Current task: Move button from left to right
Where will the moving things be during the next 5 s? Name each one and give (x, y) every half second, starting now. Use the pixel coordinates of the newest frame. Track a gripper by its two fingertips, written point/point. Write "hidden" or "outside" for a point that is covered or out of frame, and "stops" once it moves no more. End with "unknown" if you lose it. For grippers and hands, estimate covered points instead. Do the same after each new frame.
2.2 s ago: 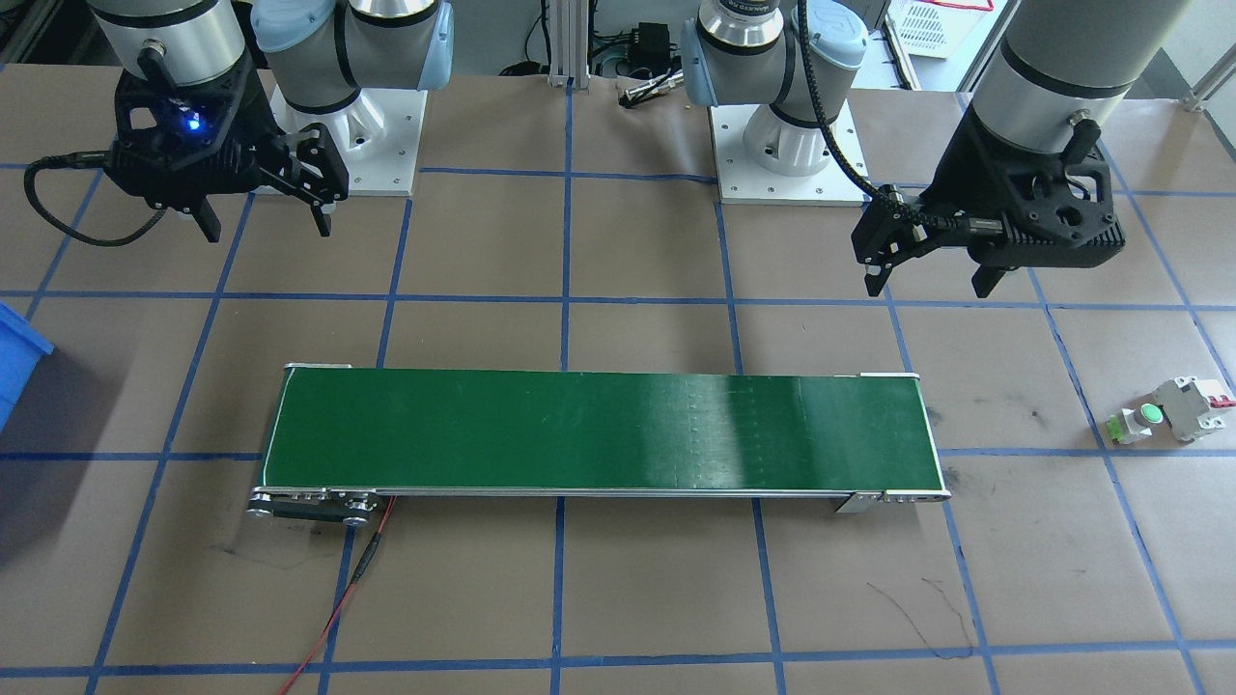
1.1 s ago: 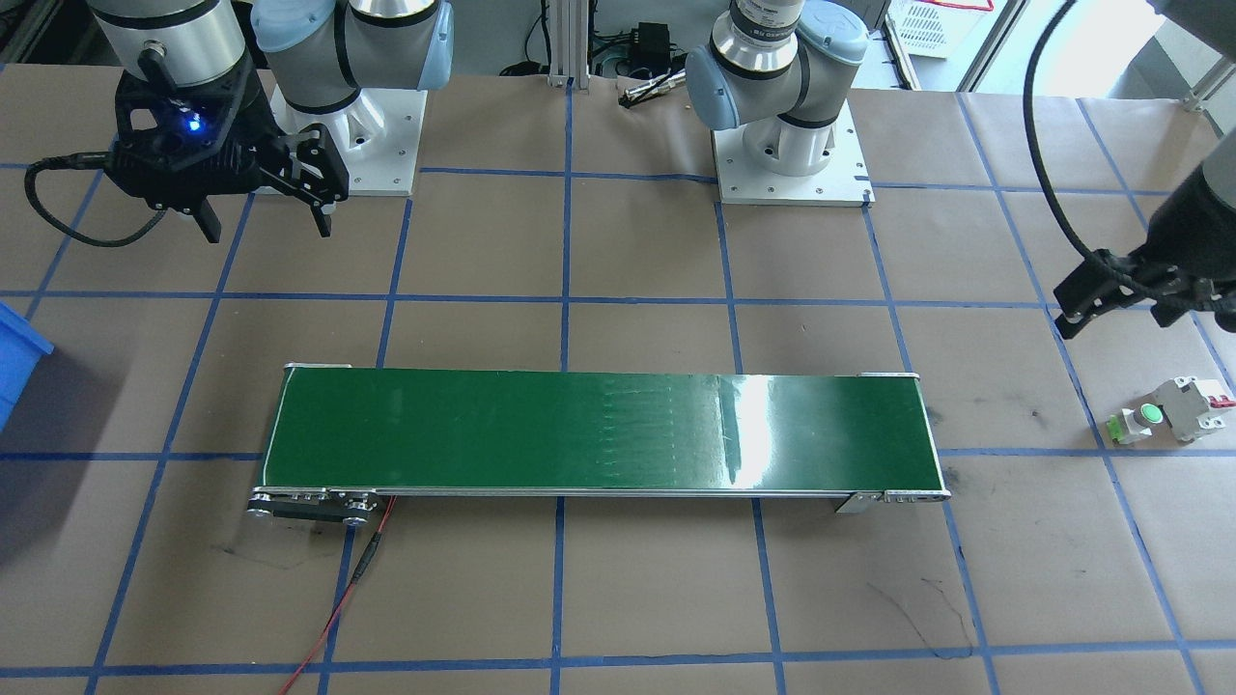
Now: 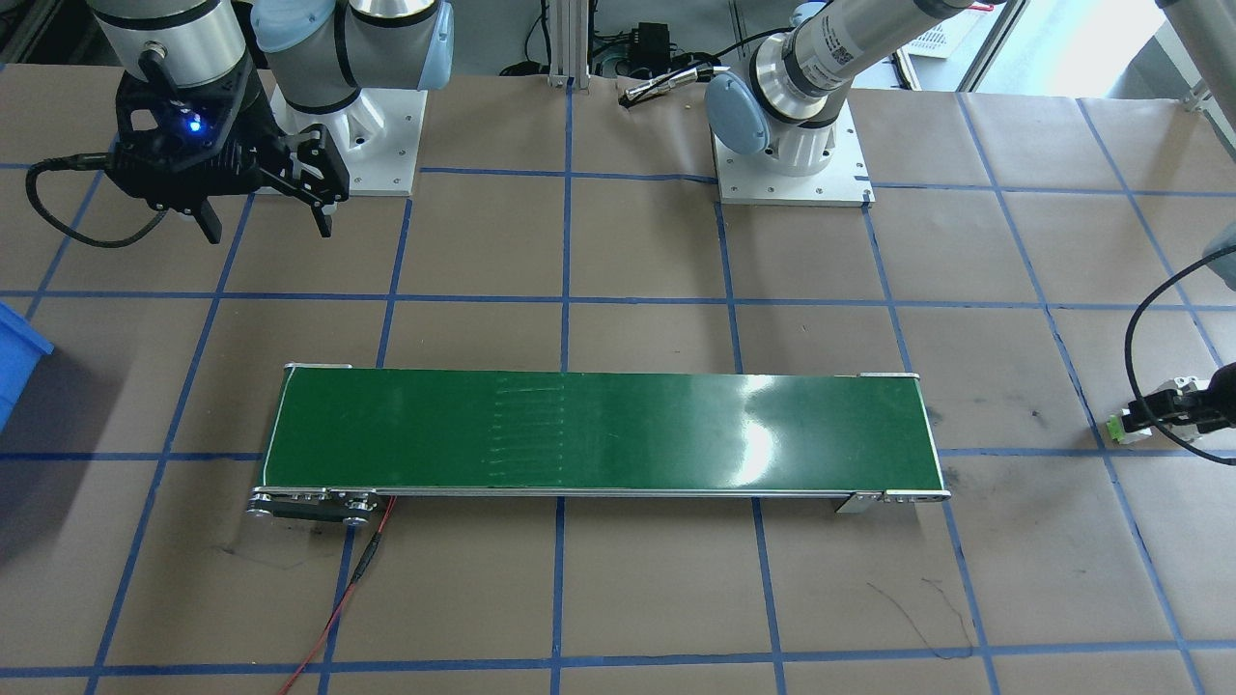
green push button: (1134, 423) (1134, 423) (1134, 423) (1134, 423) (1139, 423) (1143, 424) (1141, 423) (1100, 413) (1052, 413) (998, 425) (943, 437)
right gripper: (1126, 427)/(1192, 429) (1120, 419)/(1184, 425) (1114, 412)/(1177, 422) (1109, 406)/(1171, 419) (1118, 408)/(1175, 423) (1126, 411)/(1179, 426) (1126, 412)/(1176, 427) (1081, 404)/(1140, 414) (1033, 404)/(1095, 416) (981, 412)/(1039, 433) (929, 421)/(983, 451)

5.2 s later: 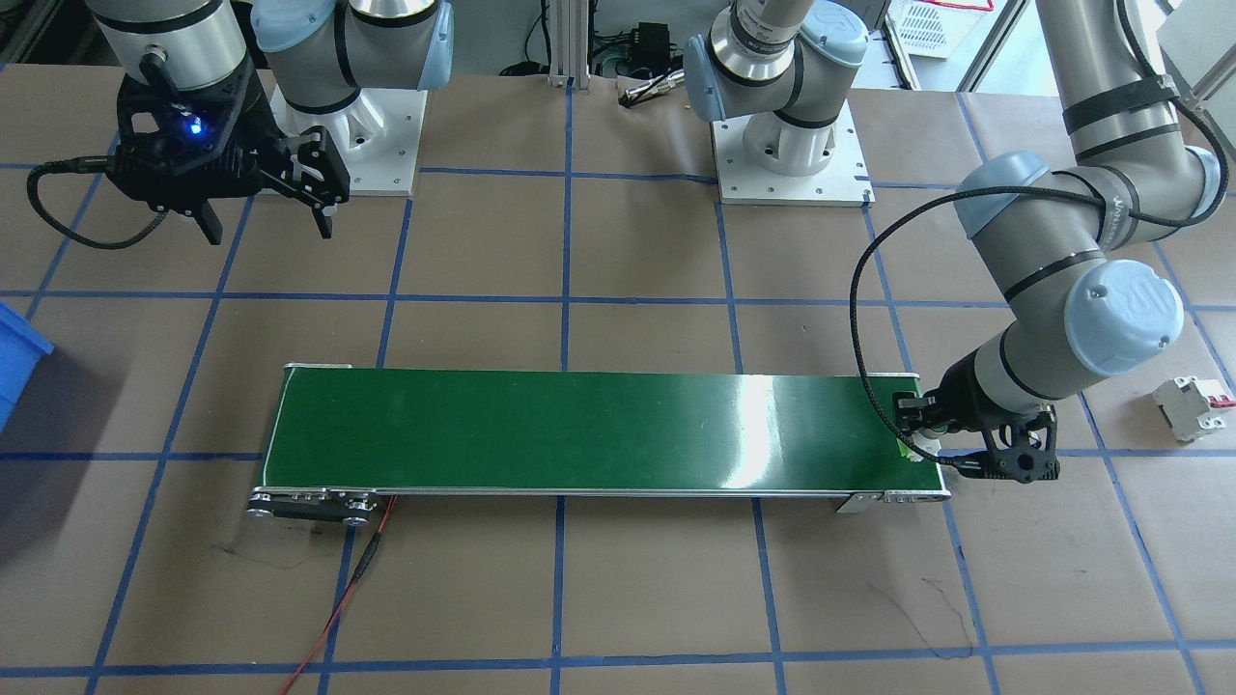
green push button: (917, 442) (898, 441) (863, 440) (817, 439) (771, 438) (722, 438) (673, 437) (624, 436) (575, 436) (526, 436) (475, 437)
left gripper: (214, 243)/(326, 237) (212, 243)/(324, 237) (210, 245)/(322, 239) (208, 248)/(320, 242) (207, 251)/(319, 245) (215, 309)/(326, 300) (238, 369)/(345, 358) (264, 418)/(369, 404) (303, 423)/(411, 409) (342, 427)/(453, 414) (346, 438)/(448, 420)
right gripper: (906, 425)/(958, 459) (891, 415)/(954, 457) (881, 389)/(955, 426) (875, 349)/(961, 371) (868, 309)/(967, 316) (865, 281)/(966, 285) (870, 273)/(970, 274) (876, 268)/(974, 266) (881, 265)/(979, 264) stops

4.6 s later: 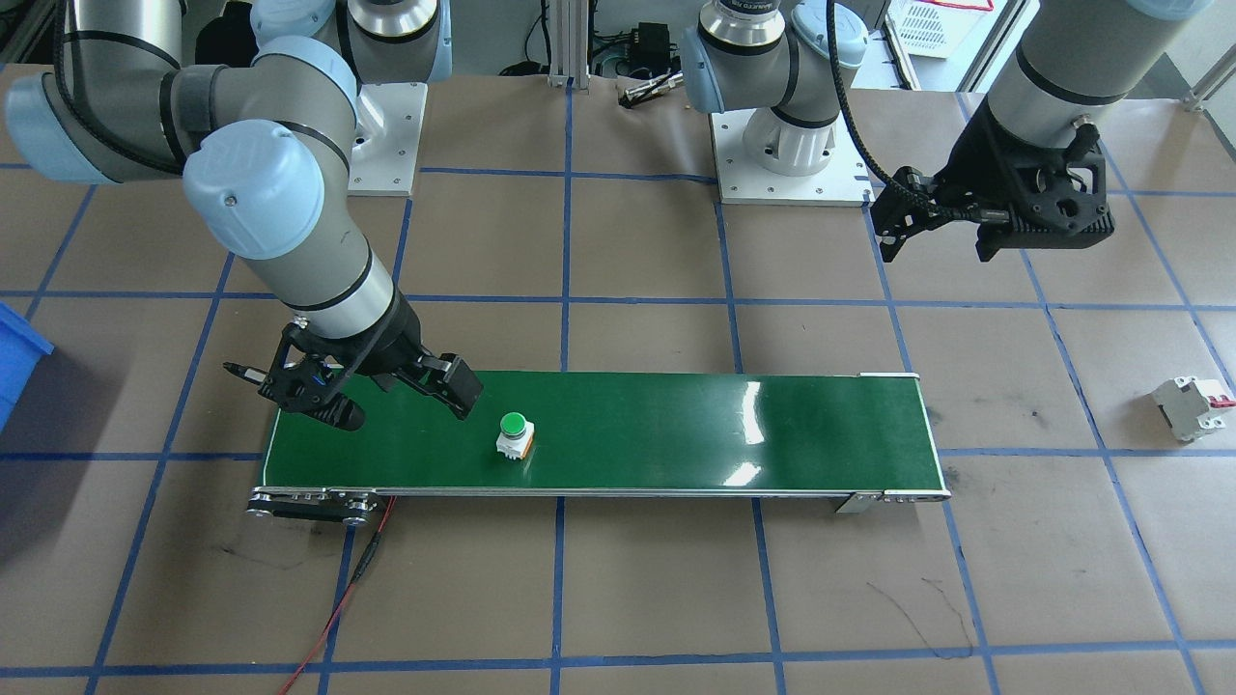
green push button: (514, 436) (463, 437) (412, 438) (357, 438) (260, 435) hidden hidden hidden hidden hidden hidden
left gripper: (352, 429)/(463, 415) (345, 441)/(443, 422) (338, 454)/(423, 428) (323, 465)/(395, 434) (209, 465)/(291, 429) outside outside outside outside outside outside

